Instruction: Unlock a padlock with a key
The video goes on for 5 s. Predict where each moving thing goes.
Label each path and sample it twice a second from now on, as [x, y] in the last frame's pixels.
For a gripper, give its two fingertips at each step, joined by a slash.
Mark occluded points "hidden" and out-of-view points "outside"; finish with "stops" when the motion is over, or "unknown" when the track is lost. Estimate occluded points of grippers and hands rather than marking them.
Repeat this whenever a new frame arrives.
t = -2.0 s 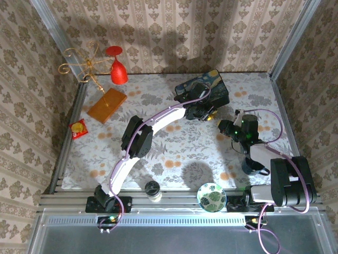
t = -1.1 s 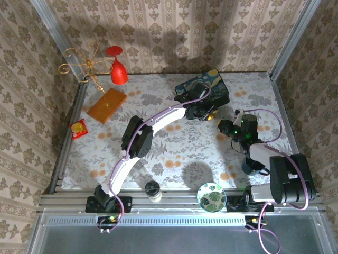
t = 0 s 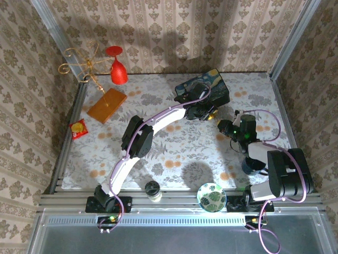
Starry Night tin box: [203, 91] [203, 91] [202, 93] [196, 95] [187, 96] stops
brass padlock: [212, 114] [212, 114] [210, 115] [204, 117] [197, 117] stops
small key: [217, 121] [217, 121] [215, 122] [210, 124] [203, 127] [202, 123] stops
left gripper: [209, 118]/[216, 111] [210, 119]/[217, 111] [207, 120]/[214, 113] [201, 121]/[207, 115] [194, 122]/[200, 116] stops
right gripper: [217, 124]/[219, 121] [218, 124]/[220, 121] [215, 125]/[217, 122] [210, 128]/[212, 124] [204, 130]/[206, 127] [202, 126]/[204, 123] stops

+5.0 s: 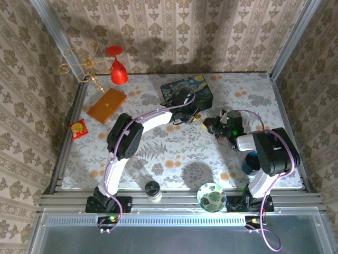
left gripper: [194, 120]/[200, 115] [193, 120]/[200, 115] [193, 121]/[199, 116] [192, 121]/[198, 116] [191, 120]/[197, 115] [192, 120]/[198, 115] [193, 120]/[200, 114] [193, 121]/[200, 115] [193, 122]/[199, 117] [188, 126]/[202, 116] [192, 123]/[203, 116]
right gripper: [202, 124]/[203, 121] [201, 124]/[202, 120] [200, 124]/[201, 121] [198, 124]/[200, 121] [196, 123]/[199, 120] [201, 119]/[204, 116] [205, 116]/[208, 112] [205, 118]/[207, 113] [200, 123]/[203, 118] [205, 124]/[206, 118] [212, 126]/[212, 118]

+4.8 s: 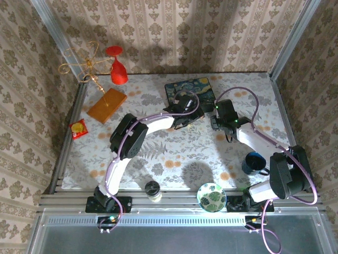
left gripper: [190, 125]/[203, 116] [196, 120]/[203, 115] [195, 118]/[201, 114] [193, 116]/[199, 112] [191, 115]/[198, 110] [191, 114]/[197, 110] [190, 115]/[197, 111] [189, 115]/[196, 111] [188, 115]/[195, 111] [188, 114]/[195, 110] [185, 119]/[195, 113]
right gripper: [212, 126]/[213, 119] [211, 125]/[212, 118] [208, 125]/[209, 118] [204, 124]/[206, 119] [200, 124]/[203, 119] [198, 119]/[200, 114] stops

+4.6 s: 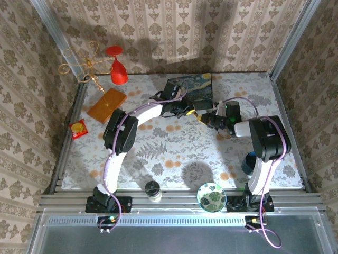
Starry Night tin box: [190, 93] [193, 95] [195, 97] [195, 97] [194, 96] [192, 94] [192, 93] [192, 93] [192, 93] [194, 93] [195, 94]
small key: [199, 117] [199, 118] [200, 119] [200, 120] [201, 120] [201, 121] [199, 122] [195, 122] [191, 121] [192, 120] [194, 117]
left gripper: [187, 114]/[194, 110] [185, 121]/[195, 113] [182, 127]/[195, 116] [180, 122]/[192, 110] [180, 110]/[188, 99] [180, 97]/[183, 87] [180, 96]/[182, 85] [180, 97]/[182, 86] [180, 98]/[182, 86] [181, 98]/[183, 86] [184, 98]/[185, 87]
right gripper: [198, 119]/[200, 115] [198, 120]/[200, 116] [199, 121]/[201, 117] [198, 119]/[199, 115] [197, 115]/[197, 110] [196, 110]/[195, 105] [195, 111]/[195, 105] [195, 113]/[195, 107] [195, 112]/[196, 107] [197, 113]/[199, 108] [202, 112]/[205, 108]

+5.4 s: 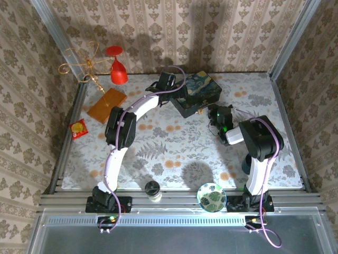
Starry Night tin box: [196, 94] [196, 94] [196, 94] [196, 94] [195, 94] [195, 94] [194, 95] [192, 97] stops
brass padlock: [200, 110] [199, 113] [199, 113] [197, 114] [196, 114] [194, 115] [191, 117] [191, 120] [191, 123] stops
small key: [196, 113] [195, 116] [195, 116] [192, 114] [192, 116] [191, 116] [188, 119] [188, 121] [188, 123] hidden hidden
left gripper: [185, 98]/[185, 88] [185, 98]/[185, 88] [185, 98]/[185, 88] [185, 98]/[185, 88] [184, 98]/[185, 88] [183, 97]/[184, 88] [182, 99]/[183, 89] [179, 105]/[181, 94] [176, 110]/[178, 100] [175, 109]/[177, 98] [175, 107]/[176, 97]
right gripper: [208, 111]/[210, 106] [212, 110]/[214, 104] [202, 112]/[205, 107] [198, 112]/[202, 107] [195, 113]/[199, 107] [193, 114]/[197, 108] [192, 118]/[196, 113] [190, 120]/[194, 114] [188, 121]/[192, 115] [185, 121]/[186, 115] [185, 123]/[186, 117]

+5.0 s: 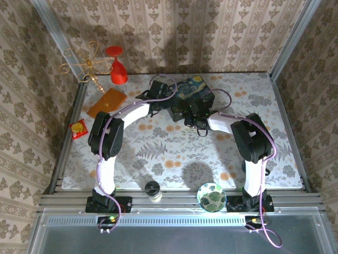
brass padlock: [190, 124] [190, 124] hidden hidden hidden hidden hidden hidden hidden [220, 121] [222, 125]
left gripper: [175, 107]/[176, 97] [175, 107]/[176, 97] [174, 107]/[176, 97] [174, 106]/[176, 96] [175, 105]/[177, 95] [176, 103]/[177, 94] [178, 102]/[179, 93] [182, 101]/[185, 92] [185, 100]/[188, 91] [180, 103]/[183, 94] [155, 118]/[155, 107]
right gripper: [185, 123]/[186, 117] [185, 124]/[186, 117] [184, 123]/[185, 117] [185, 122]/[187, 117] [189, 120]/[191, 115] [194, 118]/[196, 113] [199, 114]/[201, 109] [205, 107]/[207, 103] [210, 104]/[213, 101] [216, 116]/[220, 117] [221, 121]/[227, 125]

